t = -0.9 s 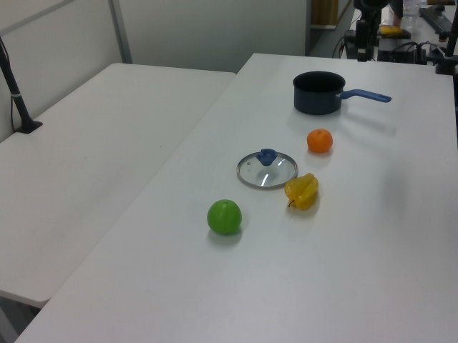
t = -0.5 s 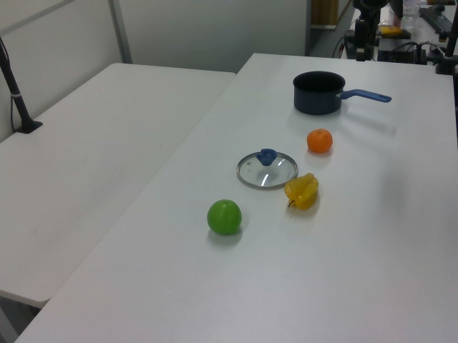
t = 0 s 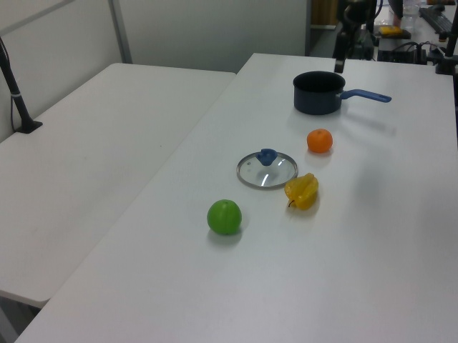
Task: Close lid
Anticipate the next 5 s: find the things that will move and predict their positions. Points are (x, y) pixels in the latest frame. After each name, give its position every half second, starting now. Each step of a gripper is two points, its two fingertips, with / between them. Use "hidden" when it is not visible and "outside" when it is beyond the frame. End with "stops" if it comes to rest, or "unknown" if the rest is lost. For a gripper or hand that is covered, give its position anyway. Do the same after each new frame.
glass lid with blue knob: (267, 169) (267, 169) (267, 169) (267, 169) (267, 169) (267, 169) (267, 170) (266, 171) (273, 144) (291, 100) (312, 72)
gripper: (347, 59)/(338, 73) (316, 99)/(303, 113) (293, 136)/(280, 149) (287, 146)/(274, 161) (277, 151)/(264, 166) (273, 151)/(259, 165) (271, 154)/(260, 166) (269, 157)/(260, 168) (277, 135)/(266, 145) (295, 87)/(284, 96) (317, 57)/(306, 64)

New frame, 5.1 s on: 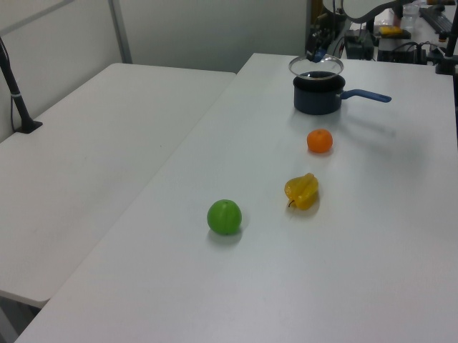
glass lid with blue knob: (316, 66) (324, 71) (318, 76) (317, 78) stops
gripper: (322, 57)/(310, 63) (331, 63)/(319, 67) (324, 68)/(312, 73) (323, 71)/(311, 76) (323, 72)/(311, 77) (324, 71)/(312, 77) (325, 72)/(313, 78) (326, 71)/(312, 78) (322, 52)/(306, 62) (320, 51)/(308, 65) (345, 59)/(337, 75)

